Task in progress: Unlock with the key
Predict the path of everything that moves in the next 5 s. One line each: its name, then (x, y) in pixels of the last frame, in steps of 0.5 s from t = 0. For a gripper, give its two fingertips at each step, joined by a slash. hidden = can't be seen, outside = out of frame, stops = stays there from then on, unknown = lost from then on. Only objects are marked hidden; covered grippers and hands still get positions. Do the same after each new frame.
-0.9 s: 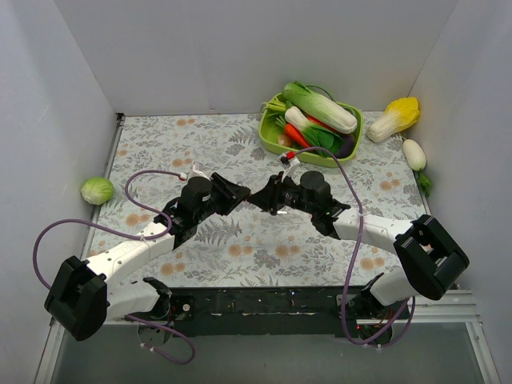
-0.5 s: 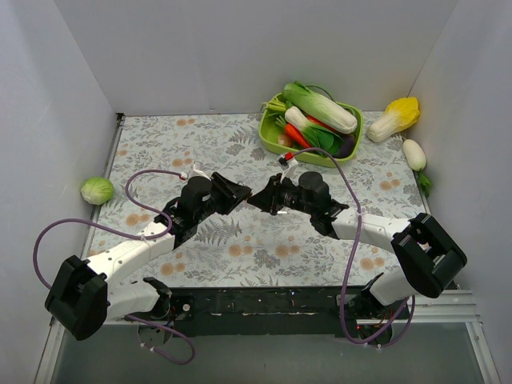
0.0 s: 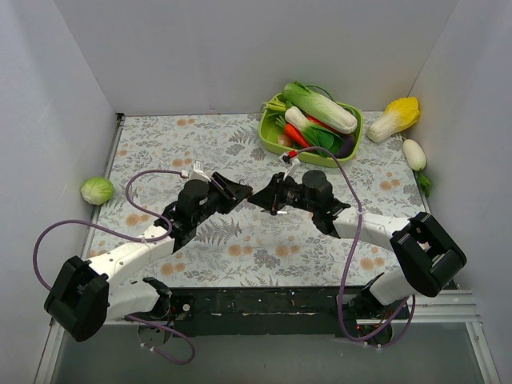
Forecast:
robot's right gripper: (249, 198)/(250, 197) (251, 196)/(252, 195) (257, 192)/(260, 190) (259, 199)/(263, 197) (255, 205)/(258, 203) (253, 204)/(254, 203) (253, 204)/(253, 204) (252, 199)/(252, 199) (252, 195)/(252, 195) (253, 194)/(253, 194) (267, 200)/(271, 196)

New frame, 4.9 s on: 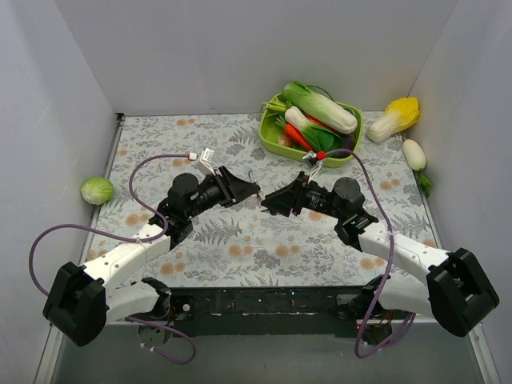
small brass padlock: (255, 183) (256, 205) (254, 221) (253, 224) (252, 223) (251, 211) (248, 209) (249, 208) (246, 204) stops
small silver key: (259, 198) (253, 220) (248, 235) (247, 237) (247, 237) (246, 221) (242, 218) (242, 218) (242, 212) stops
robot's left gripper: (253, 187)/(258, 185) (255, 204)/(258, 205) (254, 224)/(253, 226) (253, 227)/(251, 229) (252, 227)/(251, 229) (247, 210)/(252, 212) (240, 205)/(249, 209) (241, 208)/(249, 212) (240, 204)/(249, 207) (239, 200)/(249, 205) (238, 197)/(261, 206)
robot's right gripper: (262, 201)/(265, 196) (272, 190)/(276, 180) (262, 206)/(261, 194) (260, 216)/(256, 204) (256, 214)/(256, 214) (255, 199)/(255, 199) (252, 197)/(252, 197) (268, 198)/(276, 195) (293, 183)/(303, 180) (298, 190)/(307, 188) (298, 190)/(308, 187)

